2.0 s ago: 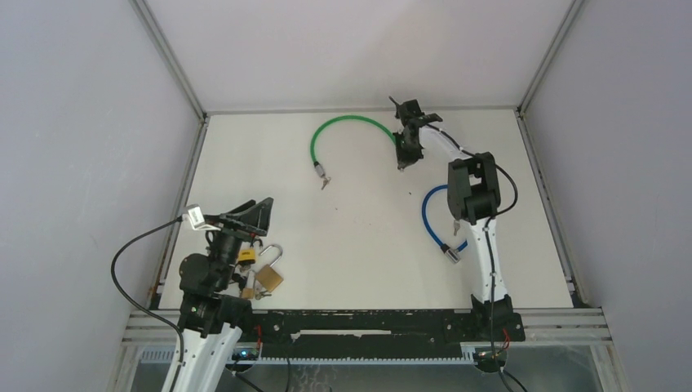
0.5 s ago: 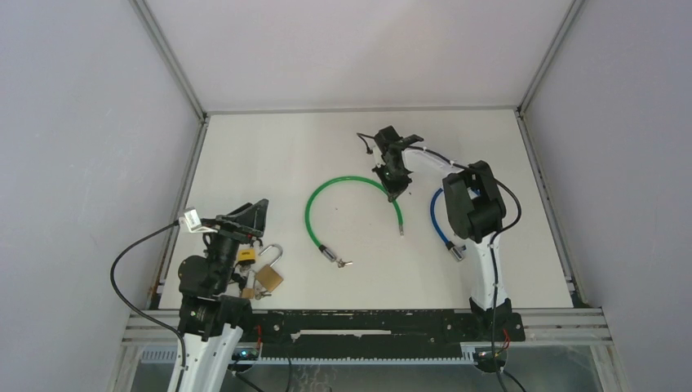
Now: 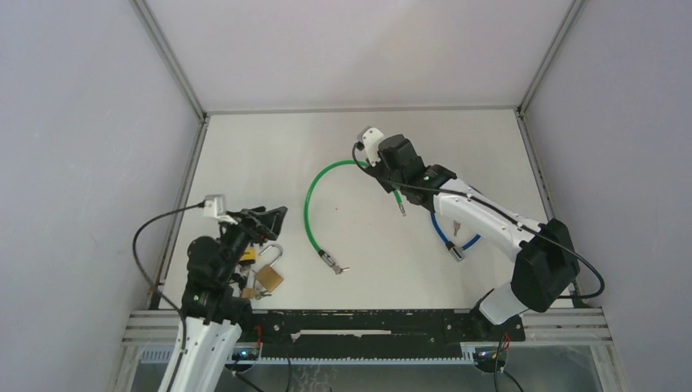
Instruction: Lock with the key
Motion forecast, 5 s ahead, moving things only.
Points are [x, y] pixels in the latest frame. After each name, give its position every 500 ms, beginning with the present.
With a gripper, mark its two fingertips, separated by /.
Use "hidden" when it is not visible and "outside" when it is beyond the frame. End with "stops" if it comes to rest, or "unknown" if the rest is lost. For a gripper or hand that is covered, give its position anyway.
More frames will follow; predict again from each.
green cable lock: [354, 211] [359, 233] [359, 233] [357, 233] [353, 238] [347, 245] [343, 240] [343, 231] [342, 221] [348, 205] [344, 172]
silver keys on ring: [344, 270] [346, 283] [344, 284] [344, 284] [341, 291] [337, 302] [342, 300] [342, 294] [339, 284] [349, 262] [334, 218]
robot's left gripper: [265, 207]/[284, 207] [277, 212]/[297, 215] [293, 246]/[307, 243] [294, 247]/[309, 243] [301, 206]/[320, 211] [301, 208]/[321, 218] [301, 216]/[313, 225] [306, 210]/[306, 210] [303, 190]/[303, 190] [300, 184]/[309, 195] [298, 196]/[315, 216]
robot's right gripper: [384, 173]/[384, 173] [388, 192]/[388, 192] [393, 200]/[406, 193] [393, 215]/[403, 210] [392, 216]/[392, 216] [387, 215]/[387, 215] [379, 210]/[379, 210] [379, 211]/[382, 209] [373, 206]/[391, 187] [378, 206]/[379, 205] [386, 169]/[388, 166]

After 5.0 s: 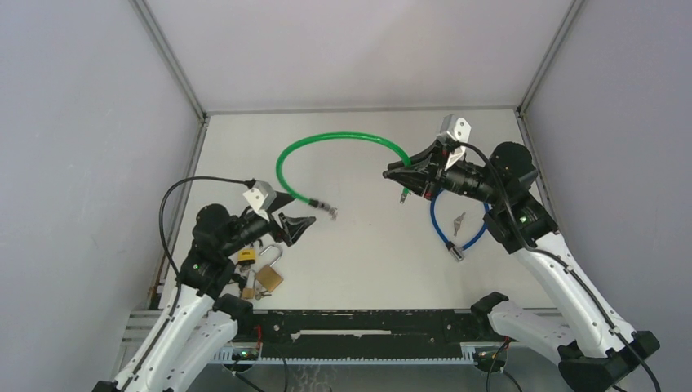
green cable lock: [343, 169] [349, 182] [341, 178] [312, 173] [269, 168] [263, 168] [260, 166] [257, 164] [251, 160] [245, 156] [243, 158]
silver keys on ring: [332, 213] [364, 226] [352, 235] [345, 232] [343, 216] [339, 212] [337, 213] [335, 211] [329, 207] [324, 205] [322, 206]
robot's left gripper: [298, 196]/[315, 217] [308, 210]/[317, 227] [313, 215]/[315, 219] [311, 208]/[311, 208] [299, 203]/[299, 203] [294, 200]/[294, 200] [292, 200]/[292, 200] [290, 200]/[290, 200] [284, 193]/[284, 193] [276, 190]/[276, 190] [271, 193]/[271, 193]
robot's right gripper: [387, 169]/[388, 166] [386, 169]/[386, 166] [386, 167]/[387, 164] [334, 174]/[334, 170] [303, 170]/[305, 167] [298, 178]/[299, 175] [296, 168]/[297, 165] [291, 171]/[293, 167] [285, 172]/[287, 168] [280, 176]/[283, 169] [280, 206]/[291, 172]

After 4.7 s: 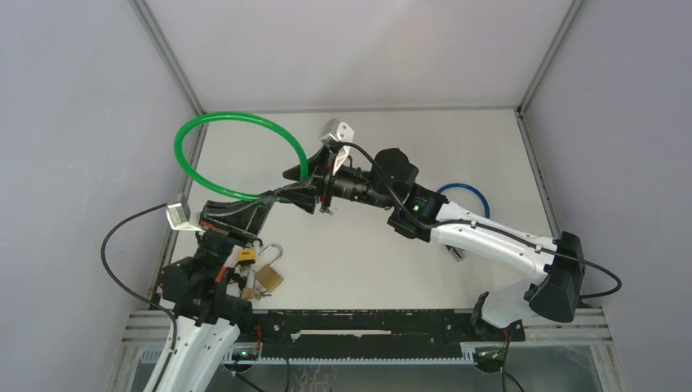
green cable lock: [242, 156] [243, 160] [240, 160] [234, 160] [229, 167] [230, 167] [230, 170] [226, 178] [226, 182] [225, 182] [222, 173]
silver keys on ring: [323, 206] [321, 207] [318, 207] [311, 202] [311, 207] stops
robot's left gripper: [273, 192]/[273, 192] [274, 194]/[274, 194] [271, 195]/[271, 195] [263, 192]/[263, 192] [262, 195]/[262, 195] [262, 195]/[262, 195] [261, 196]/[261, 196] stops
robot's right gripper: [275, 192]/[283, 175] [290, 198]/[299, 165] [292, 170]/[292, 170] [287, 198]/[293, 173] [309, 209]/[313, 178] [305, 205]/[307, 191] [304, 207]/[305, 199] [305, 217]/[306, 197] [314, 201]/[318, 185] [303, 205]/[304, 198] [303, 206]/[303, 206]

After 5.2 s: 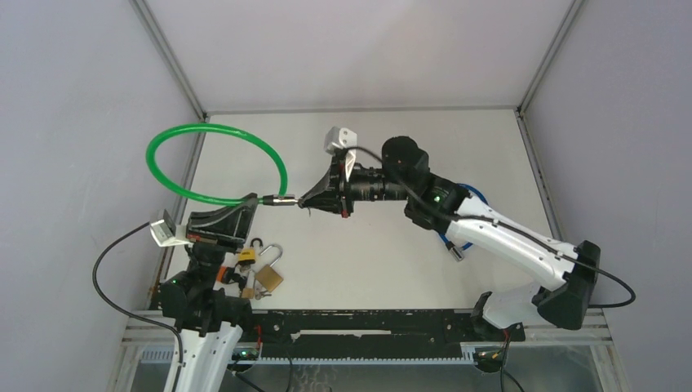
green cable lock: [220, 165] [222, 166] [218, 176] [229, 164] [235, 160] [239, 163] [247, 167] [255, 171] [255, 171] [258, 170] [250, 168]
silver keys on ring: [305, 205] [304, 204] [304, 202] [306, 202] [307, 204] [309, 205] [312, 209] [313, 212] [313, 214] [316, 216] [351, 217]
robot's left gripper: [255, 193]/[255, 193] [256, 193]/[256, 193] [256, 192]/[256, 192] [262, 193]/[262, 193] [263, 193]/[263, 193] [268, 198]/[268, 198] [270, 200]/[270, 200] [273, 203]/[273, 203] [273, 203]/[273, 203] [274, 204]/[274, 204] [269, 200]/[269, 200]
robot's right gripper: [300, 202]/[300, 202] [300, 203]/[300, 203] [299, 198]/[299, 198] [299, 221]/[304, 179] [286, 182]/[299, 147] [280, 162]/[280, 162] [280, 179]/[290, 153] [315, 216]/[318, 184] [307, 220]/[308, 205] [308, 214]/[308, 214] [354, 224]/[354, 224]

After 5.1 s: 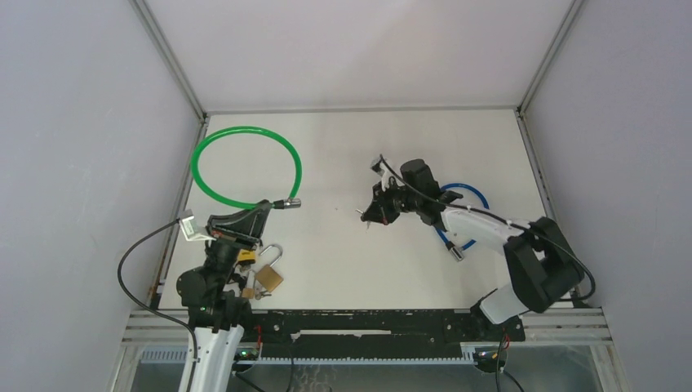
green cable lock: [247, 168] [248, 167] [248, 167] [249, 167] [255, 166] [298, 185] [356, 222] [373, 231] stops
robot's left gripper: [268, 200]/[268, 200] [268, 200]/[268, 200] [268, 201]/[268, 201] [268, 201]/[268, 201] [269, 202]/[269, 202] [255, 198]/[267, 201] [245, 201]/[258, 196] [245, 203]/[260, 195] [228, 203]/[258, 212] [233, 240]/[262, 247] [235, 252]/[254, 254]
robot's right gripper: [363, 217]/[363, 217] [373, 223]/[373, 223] [372, 206]/[388, 206] [297, 162]/[315, 140] [292, 141]/[292, 141] [333, 168]/[333, 168] [394, 212]/[394, 212] [392, 211]/[406, 212] [376, 210]/[398, 202] [380, 235]/[402, 223] [393, 231]/[416, 222]

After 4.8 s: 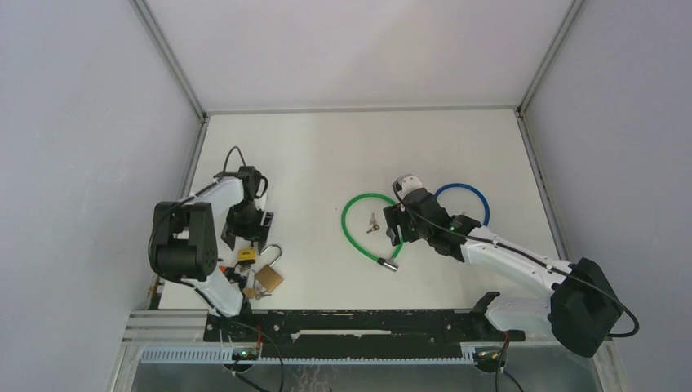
yellow padlock: [249, 253] [247, 253] [245, 252] [248, 235] [253, 230] [259, 225] [265, 220] [271, 215] [276, 210] [282, 205] [288, 200]
robot's left gripper: [235, 249]/[259, 252] [229, 252]/[253, 254] [241, 256]/[248, 256] [242, 236]/[254, 237] [274, 201]/[282, 215] [287, 192]/[293, 206] stops
robot's right gripper: [389, 231]/[412, 222] [394, 225]/[417, 217] [397, 219]/[420, 212] [391, 209]/[413, 202] [341, 193]/[356, 186] [312, 214]/[320, 205] [300, 209]/[306, 203] [302, 210]/[304, 208] [305, 207]/[305, 207] [301, 202]/[307, 197] [299, 202]/[306, 197]

